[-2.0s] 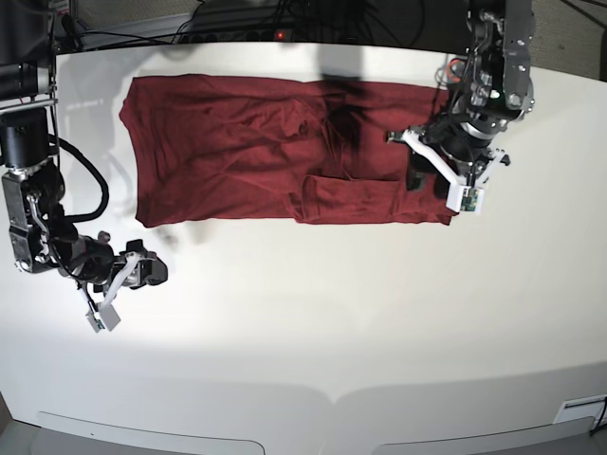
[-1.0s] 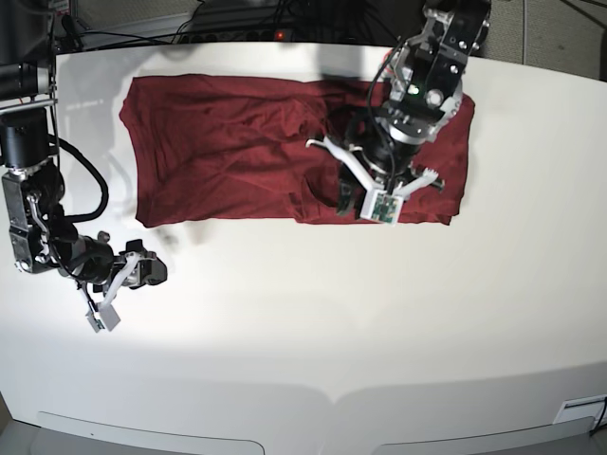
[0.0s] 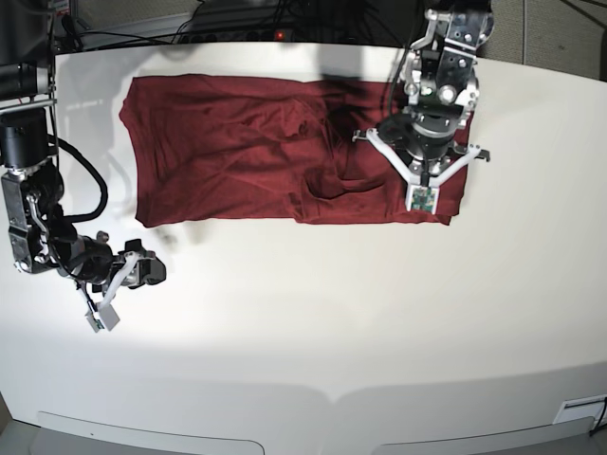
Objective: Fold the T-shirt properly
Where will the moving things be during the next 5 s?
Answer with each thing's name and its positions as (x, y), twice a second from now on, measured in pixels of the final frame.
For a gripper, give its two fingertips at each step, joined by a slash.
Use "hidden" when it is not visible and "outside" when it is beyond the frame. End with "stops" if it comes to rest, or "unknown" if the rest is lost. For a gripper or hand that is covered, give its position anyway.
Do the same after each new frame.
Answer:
dark red T-shirt: (296, 152) (286, 154) (275, 155) (264, 155) (264, 155) (264, 155) (267, 158) (286, 166) (326, 177) (341, 181) (341, 181)
robot's left gripper: (405, 185)/(405, 185) (356, 180)/(355, 180) (293, 205)/(292, 205) (261, 225)/(261, 225) (326, 210)/(326, 210) (289, 201)/(289, 201) (293, 211)/(293, 211) (416, 206)/(416, 206) (429, 222)/(429, 222) (438, 241)/(413, 236) (438, 241)/(413, 236)
robot's right gripper: (169, 288)/(153, 293) (169, 288)/(153, 293) (169, 286)/(153, 291) (169, 286)/(153, 291) (169, 285)/(153, 290) (169, 284)/(153, 290) (169, 284)/(153, 290) (169, 284)/(153, 289) (179, 236)/(166, 240) (187, 233)/(176, 236) (195, 242)/(186, 245)

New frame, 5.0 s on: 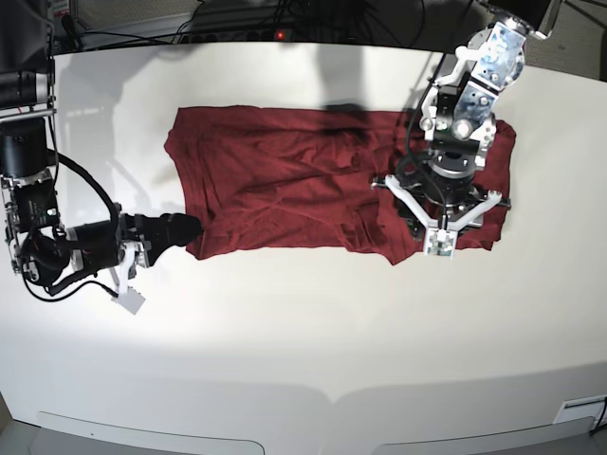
dark red T-shirt: (341, 181) (341, 181) (341, 181) (340, 183) (337, 185) (338, 187) (357, 188) (392, 188) (398, 188) (388, 190) (391, 191)
robot's left gripper: (438, 241)/(413, 236) (438, 240)/(413, 235) (438, 240)/(413, 235) (438, 237)/(414, 233) (445, 235)/(421, 230) (469, 231)/(445, 225) (507, 209)/(485, 201) (504, 188)/(484, 179) (499, 197)/(479, 189) (446, 200)/(426, 192) (454, 196)/(434, 186)
robot's right gripper: (195, 242)/(186, 245) (193, 235)/(185, 237) (216, 181)/(194, 191) (228, 196)/(205, 205) (242, 188)/(235, 191) (206, 223)/(205, 223) (293, 236)/(292, 237) (408, 226)/(407, 227) (460, 232)/(459, 233) (478, 244)/(477, 245) (503, 232)/(502, 233)

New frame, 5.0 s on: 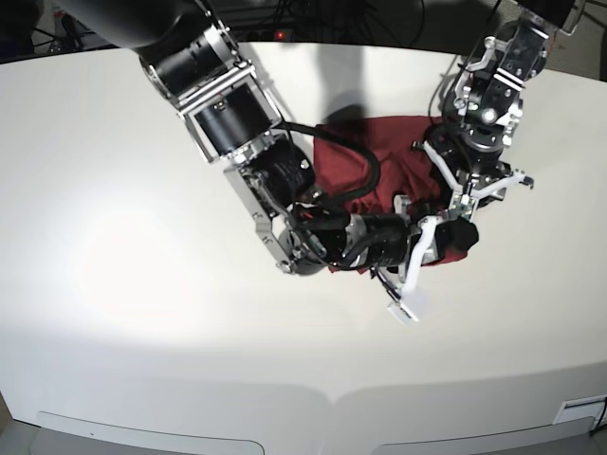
dark red T-shirt: (391, 191) (389, 188) (389, 188) (389, 188) (389, 188) (389, 188) (391, 188) (397, 184) (406, 173) stops
robot's left gripper: (454, 196)/(434, 186) (515, 207)/(494, 198) (515, 213)/(494, 206) (411, 228)/(386, 219) (407, 220)/(382, 212) (380, 199)/(371, 196) (411, 216)/(410, 215) (456, 148)/(455, 147) (472, 139)/(454, 138) (462, 183)/(436, 181) (498, 175)/(473, 174)
robot's right gripper: (503, 232)/(502, 233) (507, 214)/(502, 218) (505, 248)/(484, 273) (352, 304)/(326, 324) (227, 289)/(201, 304) (216, 299)/(189, 311) (216, 301)/(190, 313) stops

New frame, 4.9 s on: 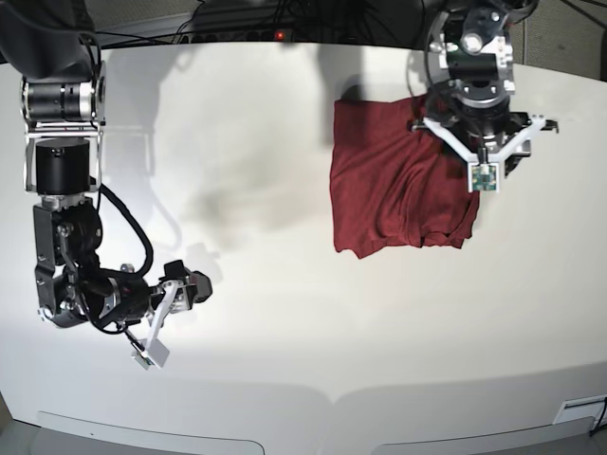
dark red T-shirt: (406, 173) (406, 173) (409, 173) (412, 171) (414, 169) (414, 169) (414, 169) (410, 170) (399, 169) (403, 144) (402, 145)
robot's left gripper: (496, 176)/(471, 175) (475, 168)/(449, 166) (477, 173)/(477, 173) (522, 120)/(521, 120) (541, 164)/(521, 168) (508, 154)/(508, 154) (490, 129)/(490, 129) (492, 136)/(492, 136) (482, 151)/(482, 151) (492, 183)/(492, 183) (496, 163)/(496, 163)
robot's right gripper: (220, 302)/(193, 314) (220, 302)/(193, 314) (220, 302)/(193, 314) (220, 302)/(194, 314) (234, 308)/(208, 319) (276, 319)/(276, 320) (378, 279)/(377, 279) (376, 236)/(376, 236) (340, 202)/(339, 202) (359, 152)/(359, 152) (323, 187)/(323, 187)

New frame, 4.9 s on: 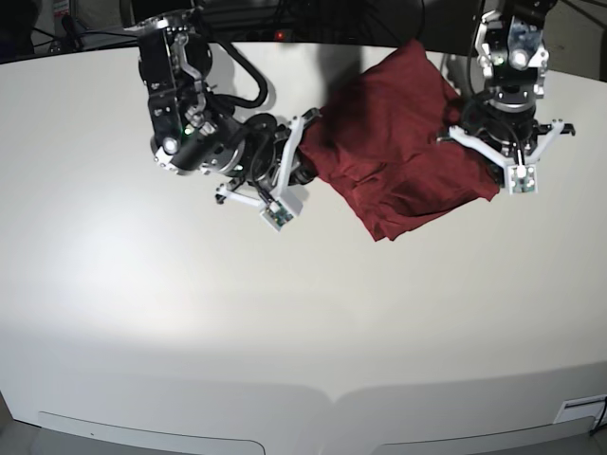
dark red T-shirt: (402, 144) (403, 149) (393, 166) (383, 173) stops
robot's left gripper: (500, 188)/(499, 188) (462, 116)/(462, 116) (446, 169)/(446, 169) (439, 189)/(439, 189) stops
robot's right gripper: (336, 185)/(336, 185) (319, 158)/(319, 158) (326, 140)/(325, 140) (333, 184)/(333, 184) (335, 206)/(316, 222) (357, 210)/(339, 223) (357, 214)/(339, 228) (348, 203)/(331, 217) (342, 217)/(342, 217) (348, 232)/(333, 244) (355, 205)/(337, 219)

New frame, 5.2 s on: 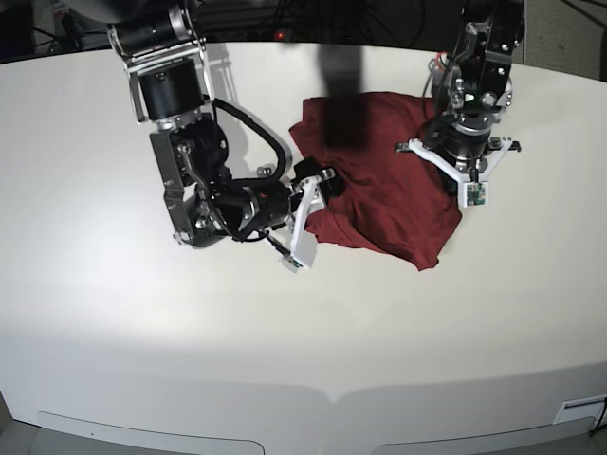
robot's left gripper: (443, 189)/(443, 189) (443, 189)/(443, 189) (443, 189)/(443, 189) (443, 189)/(443, 189) (443, 189)/(443, 189) (455, 197)/(455, 197) (472, 199)/(472, 199) (468, 122)/(467, 122) (478, 52)/(477, 52) outside outside
robot's right gripper: (362, 194)/(345, 208) (364, 210)/(347, 225) (354, 208)/(351, 211) (344, 261)/(343, 261) (339, 273)/(330, 281) (319, 299)/(301, 313) (194, 309)/(193, 310) (158, 181)/(157, 181) (155, 23)/(154, 23) outside outside

